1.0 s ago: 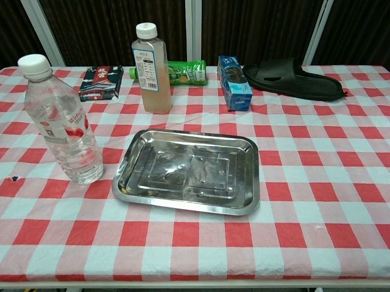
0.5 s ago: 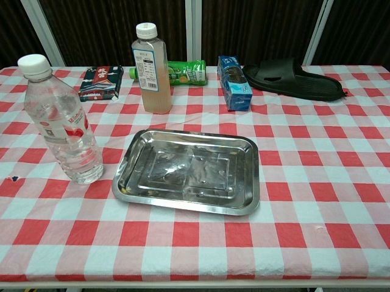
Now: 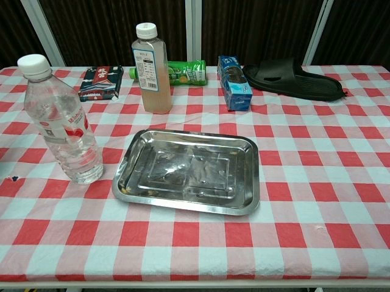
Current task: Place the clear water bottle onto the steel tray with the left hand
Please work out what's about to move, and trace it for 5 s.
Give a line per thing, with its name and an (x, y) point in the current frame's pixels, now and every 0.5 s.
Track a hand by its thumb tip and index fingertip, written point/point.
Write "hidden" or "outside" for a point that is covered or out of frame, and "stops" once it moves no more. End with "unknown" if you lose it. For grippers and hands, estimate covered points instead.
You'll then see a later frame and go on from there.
clear water bottle: (63, 122) (63, 122) (64, 122) (66, 115) (60, 82) (51, 43) (57, 39) (91, 41) (60, 28) (54, 23) (77, 43)
left robot hand: outside (33, 147)/(35, 83) (65, 147)/(73, 88) (77, 133)/(84, 94) (76, 97)/(78, 58) (67, 54)/(68, 12) (74, 51)/(76, 10) (105, 46)/(107, 9) (74, 34)/(75, 1) (67, 28)/(68, 0) (91, 47)/(91, 16)

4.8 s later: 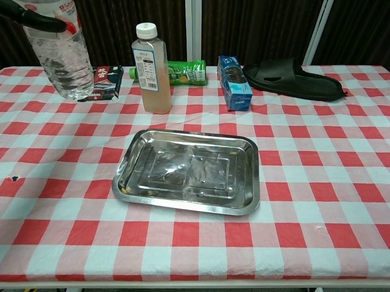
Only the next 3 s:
clear water bottle: (53, 22) (114, 74) (146, 95) (161, 114) (167, 122) (165, 123) (160, 125)
left robot hand: (66, 27)/(67, 0) (128, 77)/(127, 40) (162, 104)/(158, 67) (178, 126)/(172, 88) (177, 135)/(167, 83) (164, 93)/(152, 44) (147, 36)/(139, 3)

